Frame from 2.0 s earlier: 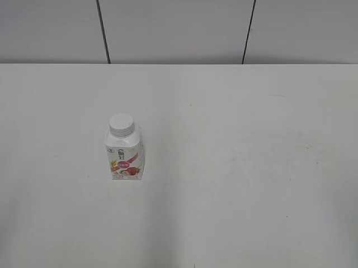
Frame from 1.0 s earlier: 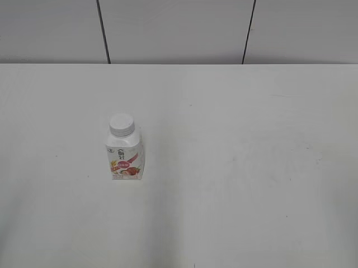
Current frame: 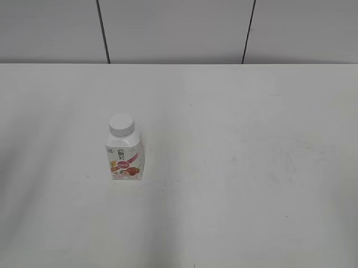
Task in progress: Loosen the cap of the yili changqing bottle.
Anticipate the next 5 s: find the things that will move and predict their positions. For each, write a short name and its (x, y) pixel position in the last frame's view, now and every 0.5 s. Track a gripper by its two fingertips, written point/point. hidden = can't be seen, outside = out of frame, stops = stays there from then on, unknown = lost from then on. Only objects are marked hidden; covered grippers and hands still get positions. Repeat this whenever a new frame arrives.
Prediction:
white yogurt bottle: (125, 151) (125, 151) (125, 151) (125, 151) (125, 151) (125, 151) (125, 151) (125, 151) (125, 151) (125, 151) (136, 146)
white bottle cap: (121, 123) (121, 123) (121, 123) (121, 123) (121, 123) (121, 123) (121, 123) (121, 123) (121, 123) (121, 123) (133, 117)
robot's left gripper: outside outside/(24, 94) (46, 93)/(65, 106) (53, 121)/(65, 139) (65, 132)/(70, 157) (91, 143)/(90, 169) (115, 142)/(113, 168) (137, 146)/(136, 169) (141, 147)/(139, 168) (141, 150)/(139, 167) (150, 146)/(149, 162)

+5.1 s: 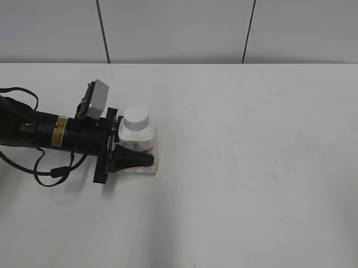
white yogurt bottle: (139, 144) (176, 147) (189, 157) (188, 164) stops
white bottle cap: (136, 116) (174, 117) (188, 128) (188, 135) stops
robot's left gripper: (155, 143)/(154, 159) (199, 141)/(201, 158) (202, 161)/(203, 178) stops
robot's right gripper: outside outside outside outside outside outside outside outside outside (352, 80)/outside (299, 77)/(334, 84)

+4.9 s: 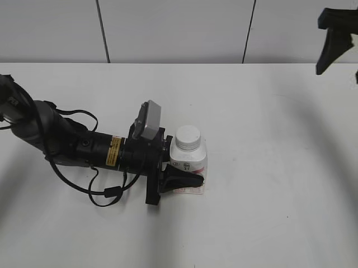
robot's right gripper: (316, 73)/(351, 80) (220, 103)/(253, 111) (183, 110)/(216, 116) (173, 116)/(207, 122) (168, 134)/(201, 137) (168, 134)/(202, 137) (171, 136)/(200, 137) (173, 136)/(202, 137) (174, 139)/(201, 140) (176, 140)/(199, 139) (183, 147)/(193, 133)

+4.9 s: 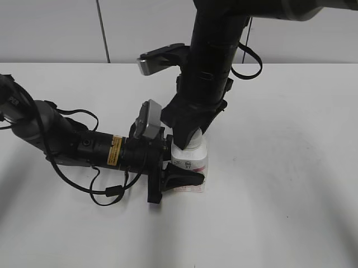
white bottle cap: (190, 135) (189, 134) (189, 132) (190, 126) (200, 112) (237, 102) (309, 125) (326, 146) (324, 158) (322, 161) (321, 162)
robot's right gripper: (181, 146)/(195, 134) (189, 149)/(187, 132) (192, 149)/(185, 131) (192, 140)/(185, 123) (194, 123)/(194, 105) (230, 103)/(245, 94) (295, 124)/(313, 123) (315, 152)/(333, 152) (312, 163)/(330, 163) (307, 162)/(336, 163) (316, 115)/(343, 117)

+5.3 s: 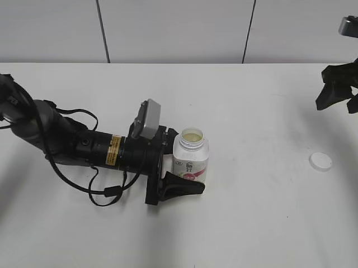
robot's left gripper: (205, 158)/(205, 185) (208, 138)/(207, 169) (207, 99)/(207, 128) (127, 65)/(147, 80) (78, 59)/(104, 63) (56, 56)/(84, 57) (28, 53)/(59, 52) (28, 53)/(59, 52) (28, 53)/(59, 52) (30, 54)/(60, 52) (34, 56)/(64, 55)
robot's right gripper: (320, 108)/(347, 109) (328, 89)/(356, 91) (343, 58)/outside (355, 40)/outside outside outside outside outside stops

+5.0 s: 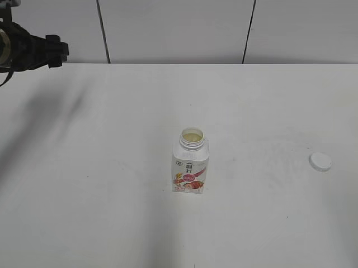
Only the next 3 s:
robot's left gripper: (34, 56)/(64, 55) (39, 67)/(69, 67) (28, 80)/(61, 82) outside outside outside outside

